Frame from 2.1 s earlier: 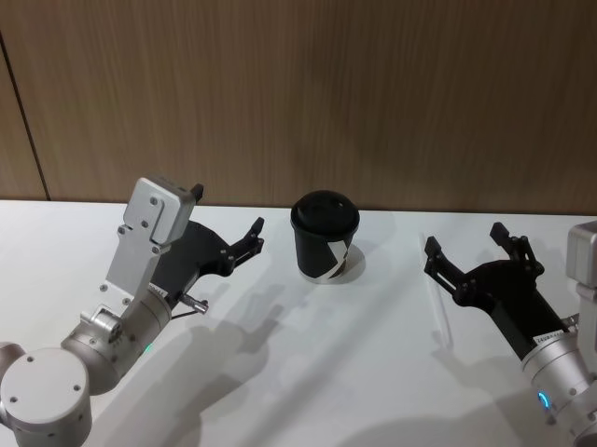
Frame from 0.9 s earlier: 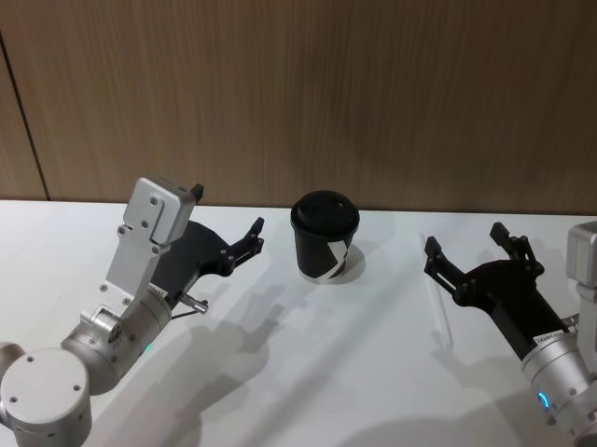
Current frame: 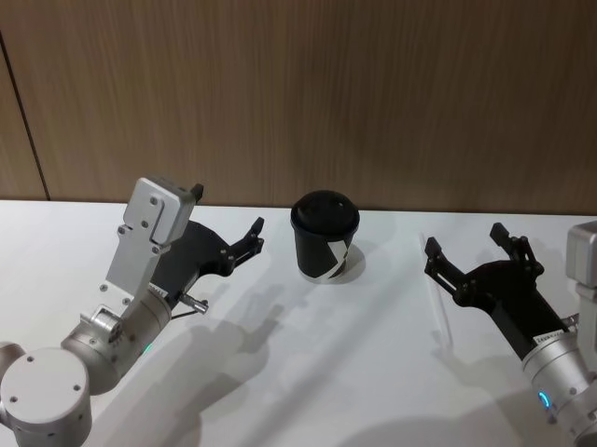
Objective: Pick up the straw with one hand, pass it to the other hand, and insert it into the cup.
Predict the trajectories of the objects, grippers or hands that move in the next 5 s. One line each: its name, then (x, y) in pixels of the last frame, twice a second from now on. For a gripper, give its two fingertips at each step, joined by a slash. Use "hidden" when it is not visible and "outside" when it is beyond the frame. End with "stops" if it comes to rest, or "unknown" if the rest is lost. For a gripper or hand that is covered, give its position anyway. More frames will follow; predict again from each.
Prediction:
robot's right gripper: (431, 243)/(495, 228) (429, 257)/(489, 238) (428, 281)/(485, 264) (427, 295)/(482, 281) (425, 305)/(479, 292) (418, 311)/(471, 299) (416, 313)/(468, 302) (420, 317)/(473, 308) (422, 320)/(475, 312) stops

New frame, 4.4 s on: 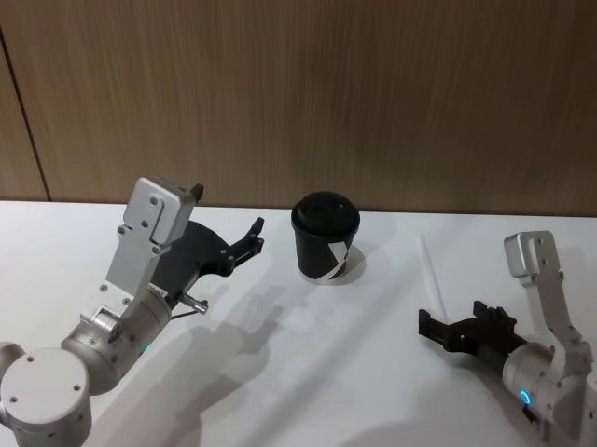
robot's right gripper: (424, 321)/(477, 313) (424, 322)/(477, 314) (423, 323)/(475, 313) (424, 322)/(474, 314) (430, 321)/(468, 315) (432, 321)/(465, 316) (434, 321)/(462, 317) (437, 321)/(459, 317) (439, 321)/(457, 318) (442, 320)/(455, 318) (445, 320)/(453, 319)

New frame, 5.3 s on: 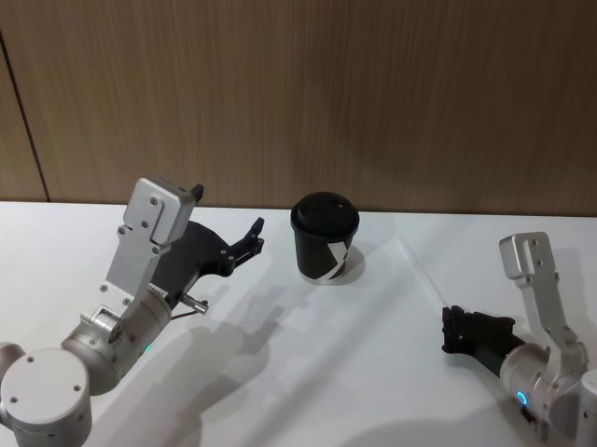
white straw: (435, 289) (457, 282) (479, 275) (483, 250) (479, 220) (459, 197) (425, 188) (404, 187) (388, 187) (374, 187) (373, 187)
robot's left gripper: (200, 187)/(259, 221) (200, 187)/(259, 221) (200, 187)/(259, 221) (200, 187)/(259, 221) (200, 187)/(259, 221) (200, 187)/(259, 221) (200, 187)/(259, 221) (200, 187)/(259, 221) (200, 187)/(259, 221) (210, 184)/(268, 217) (224, 179)/(280, 205)
robot's right gripper: (446, 320)/(452, 320) (453, 319)/(455, 319) (492, 302)/(494, 302) (507, 276)/(509, 276) (505, 253)/(507, 253) (495, 235)/(496, 234) (470, 227)/(472, 226) (443, 227)/(445, 225) (432, 228)/(433, 226) stops

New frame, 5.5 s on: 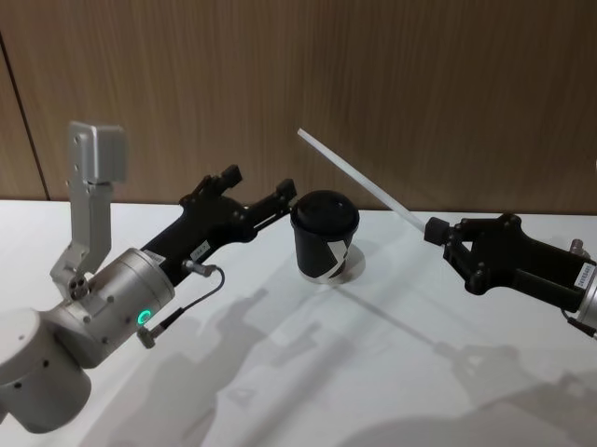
robot's left gripper: (239, 169)/(291, 183) (277, 162)/(320, 162) (319, 162)/(356, 153) (327, 164)/(361, 151) (330, 164)/(363, 152) (334, 161)/(365, 148) (342, 156)/(359, 149) (345, 156)/(349, 154) (345, 156)/(346, 155) (345, 156)/(346, 156) (344, 149)/(346, 149)
robot's right gripper: (427, 228)/(428, 226) (427, 228)/(428, 226) (427, 228)/(428, 226) (427, 228)/(428, 226) (427, 228)/(428, 226) (427, 228)/(428, 226) (427, 228)/(428, 226) (427, 228)/(428, 226) (427, 228)/(428, 226) (415, 235)/(430, 216) (407, 246)/(438, 206)

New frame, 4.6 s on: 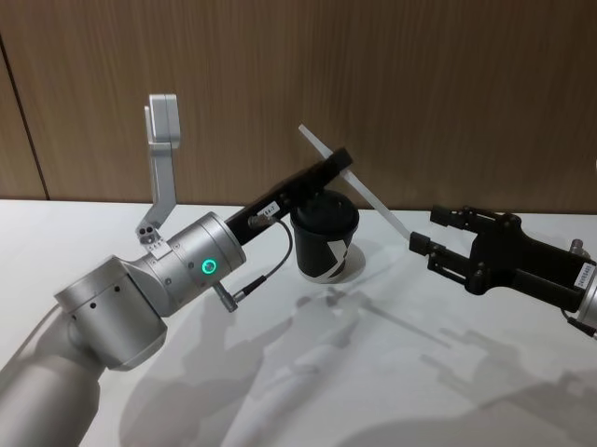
white straw: (362, 190) (359, 185) (350, 173) (342, 150) (337, 132) (336, 126) (339, 129) (339, 134) (339, 140) (338, 147) (342, 165)
robot's left gripper: (345, 155)/(346, 155) (344, 147)/(346, 147) (341, 130)/(343, 131) (338, 110)/(340, 111) (335, 89)/(337, 90) (340, 85)/(342, 87) (343, 89)/(345, 91) (346, 94)/(348, 96) (346, 101)/(348, 102) (346, 110)/(348, 111) (341, 111)/(354, 120)
robot's right gripper: (413, 238)/(432, 213) (406, 249)/(441, 204) stops

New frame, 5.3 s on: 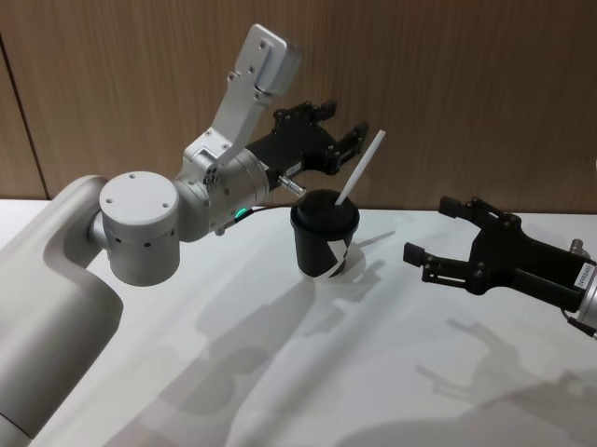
robot's left gripper: (334, 106)/(362, 126) (322, 102)/(371, 136) (305, 113)/(357, 147) (293, 120)/(346, 151) (299, 115)/(354, 147) (293, 115)/(349, 146) (286, 120)/(342, 149) (283, 124)/(338, 153) stops
robot's right gripper: (406, 249)/(441, 204) (406, 247)/(441, 202) (407, 193)/(448, 159) (406, 144)/(447, 128) (386, 146)/(427, 136) (372, 137)/(417, 119) (361, 121)/(412, 96) (355, 121)/(406, 93) stops

